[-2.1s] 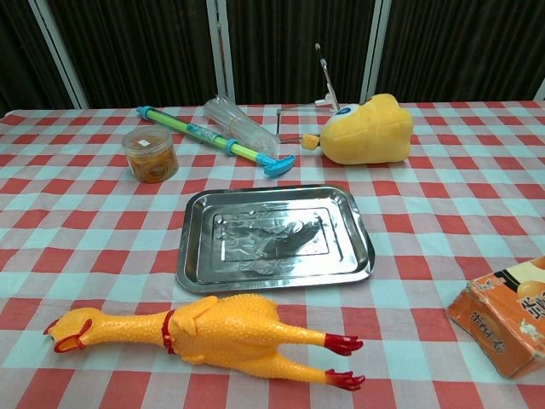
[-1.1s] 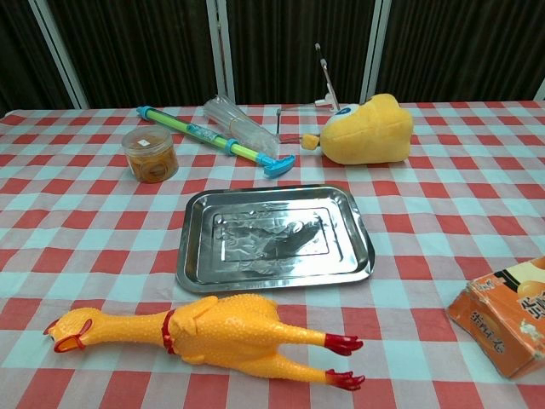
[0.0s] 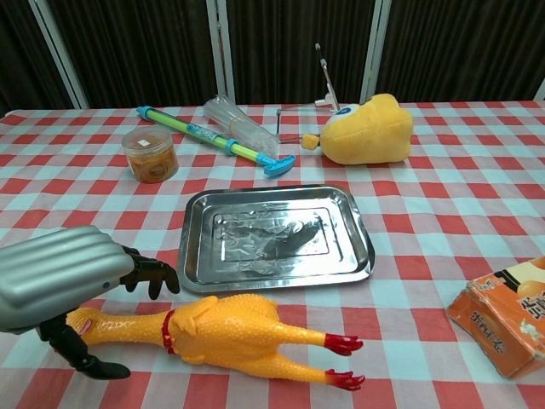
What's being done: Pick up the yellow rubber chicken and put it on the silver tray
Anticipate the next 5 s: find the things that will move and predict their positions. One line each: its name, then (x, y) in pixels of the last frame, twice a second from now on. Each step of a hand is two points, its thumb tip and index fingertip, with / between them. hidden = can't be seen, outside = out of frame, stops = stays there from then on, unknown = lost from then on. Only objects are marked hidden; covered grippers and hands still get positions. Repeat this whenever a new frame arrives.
yellow rubber chicken: (211, 337) (211, 337) (221, 333) (171, 231) (170, 113) (248, 108) (319, 128) (349, 133) (362, 135) (361, 139) (364, 144)
left hand: (129, 372)/(175, 291) (173, 361)/(204, 302) (182, 350)/(210, 300) (130, 252)/(161, 197) (136, 129)/(158, 82) (220, 118)/(242, 77) (290, 137)/(310, 95) (320, 144)/(337, 102) (333, 144)/(351, 102) (336, 151)/(354, 108) (339, 154)/(355, 111)
right hand: outside outside outside outside (531, 128)/(496, 55) (481, 153)/(435, 63) (422, 162)/(391, 82) (395, 163)/(373, 88) (383, 169)/(368, 99) (381, 170)/(381, 111) (379, 176)/(386, 114)

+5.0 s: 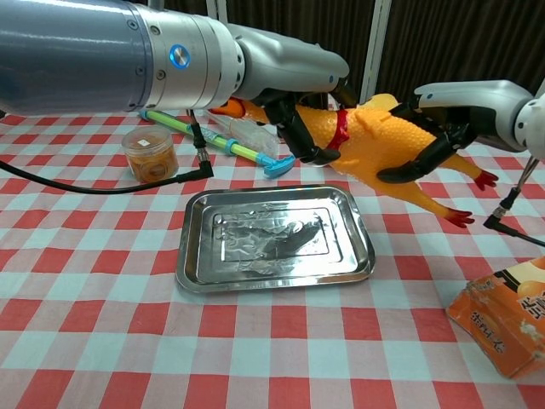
yellow rubber chicken: (364, 144) (359, 142) (348, 143) (347, 146) (369, 151) (374, 147) (371, 150) (366, 157) (343, 160) (298, 176) (280, 205)
left hand: (339, 154)/(355, 111) (333, 152)/(349, 108) (320, 146)/(337, 106) (322, 149)/(339, 109) (344, 155)/(359, 112) (346, 154)/(360, 112) (337, 156)/(351, 116) (324, 157)/(331, 121) (293, 159)/(299, 126) (251, 183)/(252, 155) (242, 228)/(252, 172)
right hand: (379, 176)/(386, 114) (380, 182)/(383, 117) (407, 223)/(380, 129) (404, 213)/(376, 122) (389, 190)/(356, 112) (381, 163)/(375, 110) (392, 170)/(372, 113) (423, 179)/(383, 107) (487, 154)/(447, 69) (525, 129)/(495, 41) (533, 125)/(506, 37)

